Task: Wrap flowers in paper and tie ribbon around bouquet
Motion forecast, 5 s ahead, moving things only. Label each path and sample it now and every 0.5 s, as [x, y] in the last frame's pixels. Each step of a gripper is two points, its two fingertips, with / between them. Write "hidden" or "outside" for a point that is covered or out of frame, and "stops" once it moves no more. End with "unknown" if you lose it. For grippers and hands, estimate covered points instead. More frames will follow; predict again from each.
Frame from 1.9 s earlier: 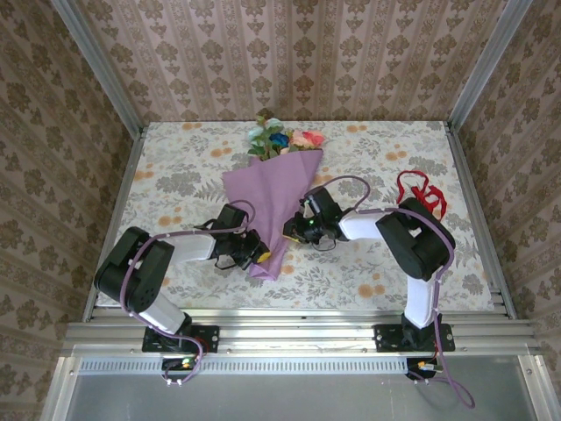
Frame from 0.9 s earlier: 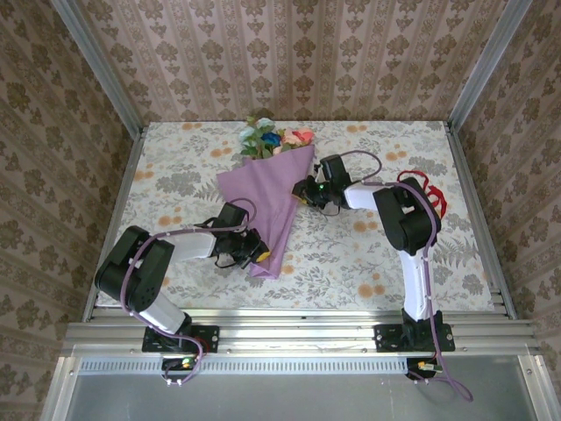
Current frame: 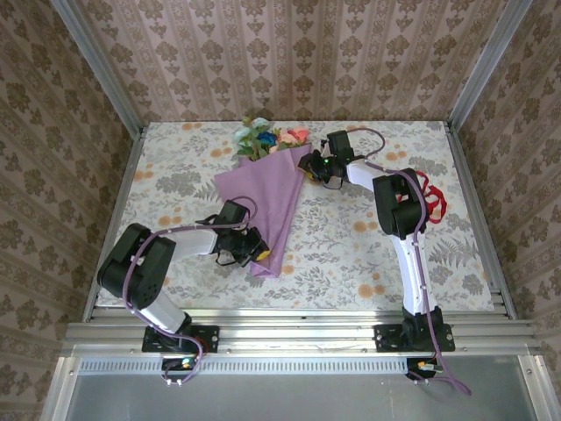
bouquet wrapped in purple paper: [266, 188] [266, 188] [266, 188] [267, 188] [269, 188] [272, 188] stops
robot's left gripper: [267, 254]/[267, 254] [267, 254]/[267, 254] [267, 254]/[267, 254] [268, 254]/[268, 253] [268, 253]/[268, 253] [269, 253]/[269, 253] [270, 253]/[271, 252] [271, 252]/[271, 252] [257, 256]/[262, 250] [251, 251]/[253, 248] [255, 252]/[257, 250]
robot's right gripper: [299, 165]/[304, 170] [282, 226]/[291, 231] [278, 236]/[286, 241] [275, 252]/[281, 255] [275, 261]/[276, 261] [274, 264]/[275, 265] [272, 267]/[279, 270] [276, 270]/[276, 270] [288, 269]/[296, 273] [369, 198]/[376, 203] [396, 203]/[405, 209]

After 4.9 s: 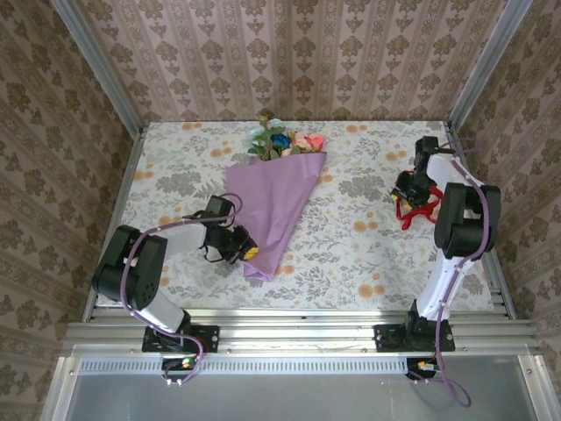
red ribbon: [418, 203] [418, 203] [389, 206] [346, 215] [352, 221] [378, 231] [388, 243] [388, 242] [382, 233] [376, 225] [370, 212]
robot's right gripper: [396, 198]/[405, 204] [398, 210]/[399, 210] [361, 179]/[361, 179] [317, 207]/[317, 207] [349, 205]/[350, 205] [414, 223]/[415, 223] [421, 230]/[432, 239] [367, 240]/[378, 243] [350, 233]/[360, 238] [353, 219]/[354, 219] [378, 128]/[379, 128]

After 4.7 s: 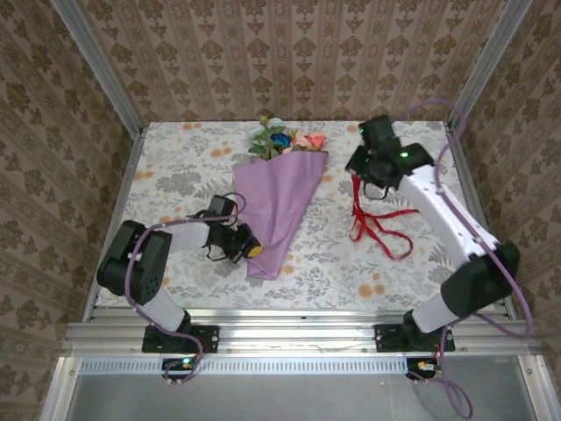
bouquet wrapped in purple paper: [277, 189] [277, 189] [277, 189] [278, 189] [278, 189] [278, 188] [287, 182] [291, 179] stops
red ribbon: [373, 221] [368, 205] [362, 190] [372, 182] [376, 181] [375, 182] [377, 185] [325, 203] [296, 217] [301, 222] [304, 224]
robot's left gripper: [260, 250]/[260, 250] [260, 250]/[260, 249] [260, 250]/[260, 249] [261, 249]/[262, 249] [262, 249]/[262, 249] [263, 249]/[263, 249] [273, 243]/[274, 243] [279, 240]/[279, 240] [283, 237]/[283, 237] [277, 236]/[281, 229] [283, 216]/[288, 205]
robot's right gripper: [360, 169]/[360, 169] [382, 108]/[383, 108] [390, 104]/[390, 104] [403, 117]/[403, 117] [399, 169]/[415, 182] [382, 209]/[390, 215] [379, 178]/[379, 178] [262, 143]/[263, 143] [218, 164]/[233, 169] [318, 197]/[328, 204] [311, 208]/[318, 213]

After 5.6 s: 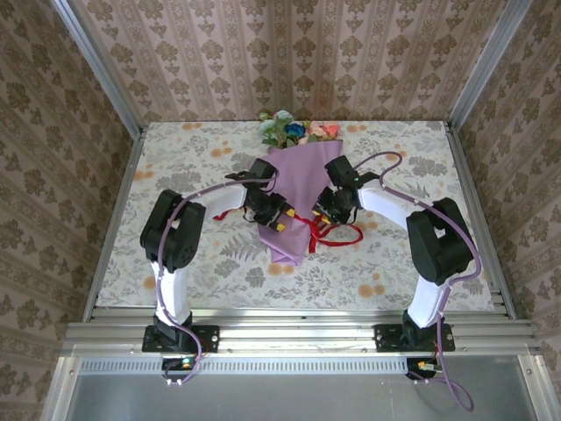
red ribbon: [306, 225] [306, 225] [306, 225] [307, 225] [314, 223] [323, 221] [328, 229] [317, 237] [305, 245] [297, 246] [299, 244]
robot's left gripper: [285, 225]/[291, 216] [286, 223]/[289, 218] [286, 221]/[293, 210] [295, 221]/[299, 214] [295, 220]/[295, 220] [274, 215]/[274, 215] [245, 246]/[245, 246] [240, 229]/[244, 222] [280, 226]/[282, 224] [274, 241]/[274, 241] [271, 242]/[274, 239]
robot's right gripper: [317, 212]/[323, 217] [317, 215]/[320, 218] [319, 212]/[319, 213] [318, 211]/[318, 212] [334, 199]/[335, 199] [377, 184]/[377, 184] [377, 197]/[389, 209] [307, 217]/[319, 226] [301, 223]/[312, 233] [291, 221]/[301, 231] [286, 228]/[287, 228]

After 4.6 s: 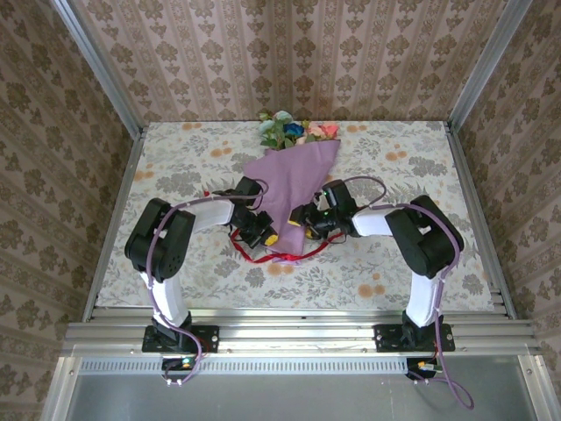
bouquet wrapped in purple paper: [291, 179] [293, 175] [295, 171] [293, 178] [291, 187] [289, 193] [288, 192] [288, 193] [288, 194] stops
red ribbon: [296, 246] [299, 244] [302, 242] [298, 234] [293, 226] [284, 221] [269, 219] [259, 218] stops
robot's left gripper: [275, 241]/[275, 241] [266, 241]/[273, 235] [264, 271]/[271, 257] [275, 256]/[275, 256] [252, 216]/[252, 216] [234, 214]/[234, 214] [219, 222]/[222, 206] [191, 215]/[195, 199] [196, 216]/[196, 212] [190, 203]/[192, 188] [194, 212]/[196, 199]
robot's right gripper: [288, 221]/[297, 230] [289, 227]/[290, 227] [307, 215]/[307, 215] [307, 209]/[308, 209] [306, 234]/[307, 234] [304, 239]/[304, 240] [303, 241]/[304, 241] [303, 242]/[304, 242] [302, 243]/[302, 244] [300, 245]/[310, 250] [302, 243]/[314, 248]

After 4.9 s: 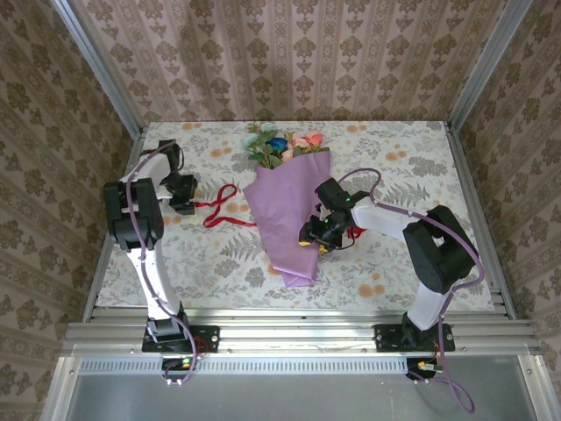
red ribbon: [259, 218] [258, 218] [257, 218] [271, 212] [298, 205] [310, 203] [311, 203] [313, 203] [314, 203] [315, 203] [313, 198]
robot's left gripper: [194, 211]/[196, 197] [195, 201]/[195, 201] [173, 187]/[173, 187] [269, 136]/[269, 136] [341, 141]/[347, 133] [293, 161]/[304, 147] [283, 226]/[287, 221] [272, 224]/[278, 215] [258, 206]/[262, 192] stops
robot's right gripper: [302, 243]/[314, 248] [297, 242]/[309, 246] [298, 247]/[312, 251] [298, 249]/[312, 252] [299, 252]/[313, 255] [299, 250]/[313, 254] [309, 233]/[326, 237] [346, 193]/[356, 203] [349, 205]/[350, 208] [353, 202]/[353, 203] [341, 182]/[342, 182]

